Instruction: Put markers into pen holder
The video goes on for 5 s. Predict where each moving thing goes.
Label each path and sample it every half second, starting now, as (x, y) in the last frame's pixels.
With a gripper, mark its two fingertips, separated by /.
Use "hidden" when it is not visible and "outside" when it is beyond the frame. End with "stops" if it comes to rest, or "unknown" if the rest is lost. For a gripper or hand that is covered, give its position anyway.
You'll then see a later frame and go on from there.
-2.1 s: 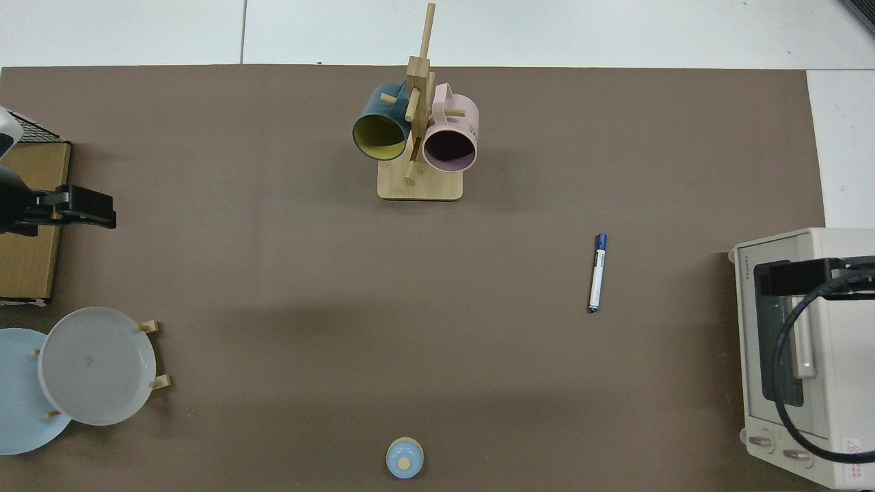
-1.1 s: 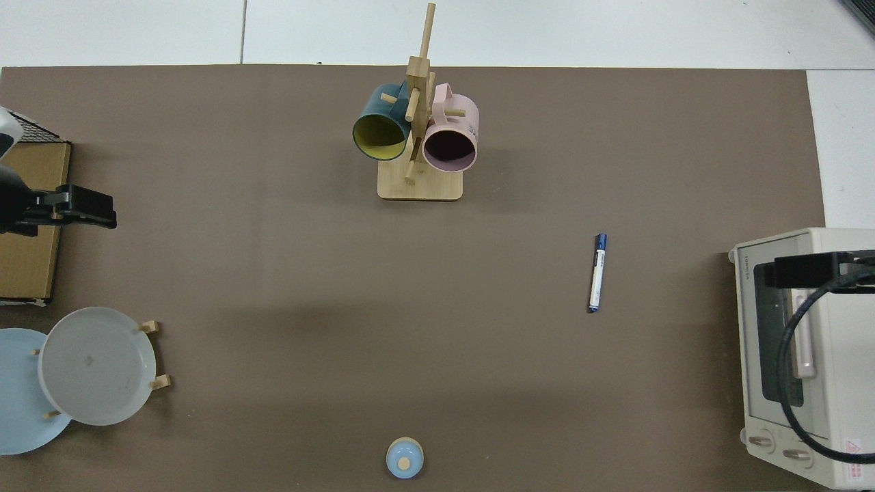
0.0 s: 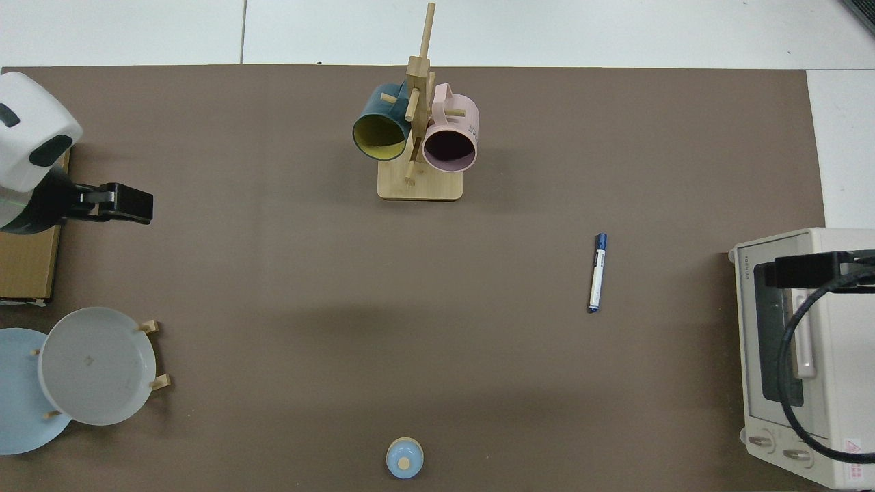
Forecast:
robot's left gripper: (144, 215)/(66, 216) (126, 227)/(46, 230) (139, 248)/(60, 250) (139, 254)/(59, 256) (157, 257)/(81, 260) (183, 272)/(114, 274) (193, 274)/(126, 275) stops
robot's right gripper: (850, 281)/(765, 280) (850, 281)/(765, 280) (850, 281)/(765, 280) (850, 281)/(765, 280) (850, 282)/(765, 281) (842, 283)/(757, 283) (755, 267)/(683, 270) (673, 243)/(617, 245) (635, 241)/(586, 239) (622, 256)/(577, 253) (605, 257)/(590, 256)

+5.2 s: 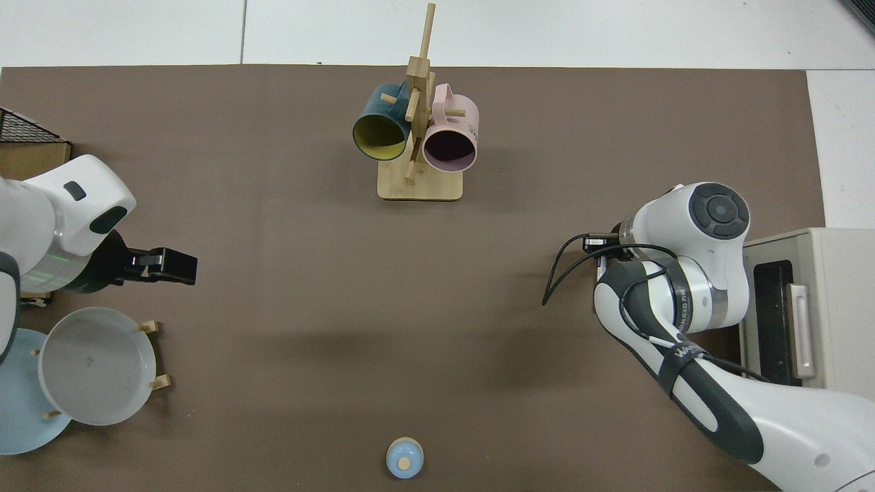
white marker with blue cap: (597, 272) (587, 268) (555, 272) (521, 293) (492, 306) (484, 312) (478, 316) (461, 313) (420, 325) (406, 325) (403, 327)
robot's left gripper: (191, 277)/(124, 278) (192, 276)/(125, 278) (209, 280)/(142, 291) (213, 291)/(148, 323) (258, 297)/(198, 342) (294, 299)/(230, 320) (303, 257)/(237, 268) (332, 313)/(275, 274) (388, 366)/(347, 300) (392, 379)/(357, 309) (386, 363)/(373, 335)
robot's right gripper: (603, 256)/(594, 255) (591, 252)/(582, 250) (563, 253)/(553, 249) (538, 277)/(528, 269) (511, 293)/(503, 285) (502, 298)/(492, 290) (496, 301)/(487, 292) (480, 301)/(471, 292) (447, 311)/(439, 300) (430, 318)/(423, 306) (427, 319)/(420, 307)

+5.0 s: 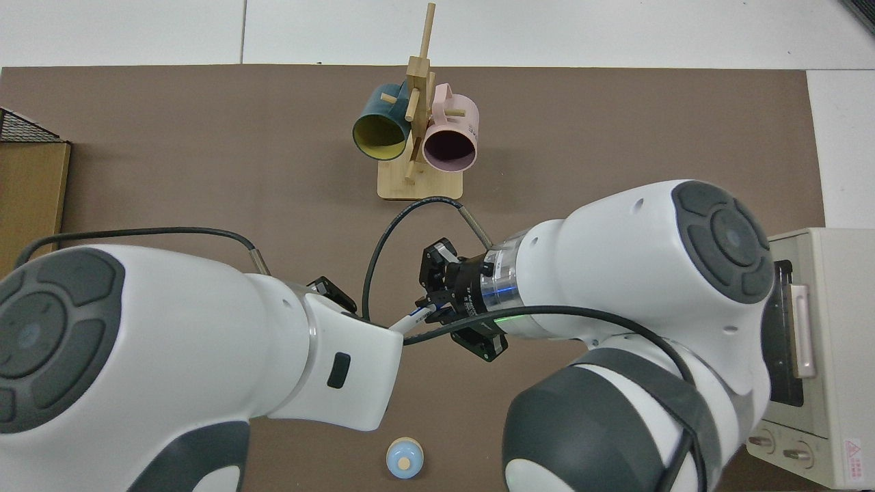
white marker with blue cap: (403, 327) (402, 330) (394, 330) (331, 308) (207, 284) (73, 270) (0, 264) hidden hidden hidden hidden
robot's left gripper: (387, 364)/(372, 334) (379, 353)/(372, 339) (375, 357)/(368, 343) (311, 340)/(303, 326) (183, 305)/(174, 292) (0, 298)/outside outside outside outside outside outside
robot's right gripper: (427, 319)/(420, 307) (426, 322)/(419, 309) (452, 335)/(416, 274) (533, 306)/(479, 261) (638, 278)/(569, 274) (707, 261)/(637, 265) (719, 260)/(648, 262) stops

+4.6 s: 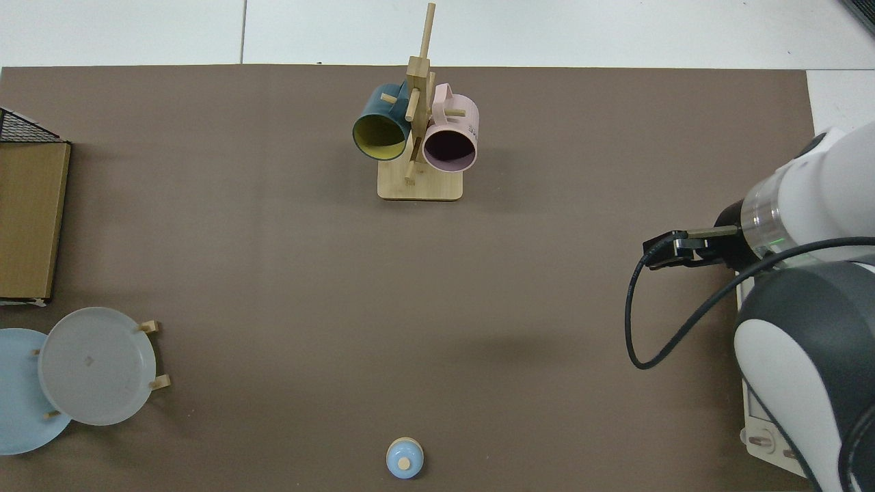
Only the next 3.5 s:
robot's left gripper: outside outside outside outside (61, 259)/outside (178, 241)/(105, 238) (183, 240)/(107, 245) (178, 241)/(102, 247)

